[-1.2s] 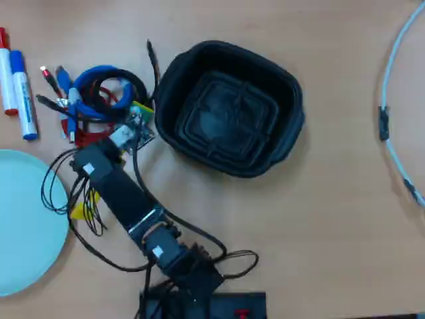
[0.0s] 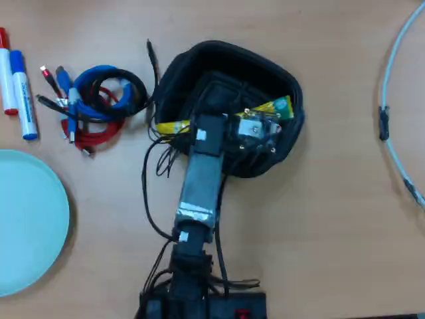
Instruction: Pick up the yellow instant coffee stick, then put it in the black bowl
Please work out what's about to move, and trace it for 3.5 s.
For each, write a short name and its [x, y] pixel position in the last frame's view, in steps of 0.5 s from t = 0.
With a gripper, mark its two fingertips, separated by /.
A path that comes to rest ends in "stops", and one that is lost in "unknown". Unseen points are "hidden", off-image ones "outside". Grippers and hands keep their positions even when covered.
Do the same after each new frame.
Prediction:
yellow instant coffee stick: [224, 119] [228, 110] [219, 116] stops
black bowl: [229, 109] [229, 109] [219, 111] stops
black robot gripper: [213, 118]/[212, 123] [218, 108]/[216, 114] [211, 106]/[209, 122] [206, 108]/[204, 122] [186, 114]/[185, 122] [166, 120]/[167, 123] [174, 147]/[175, 150] [180, 169]/[181, 171]

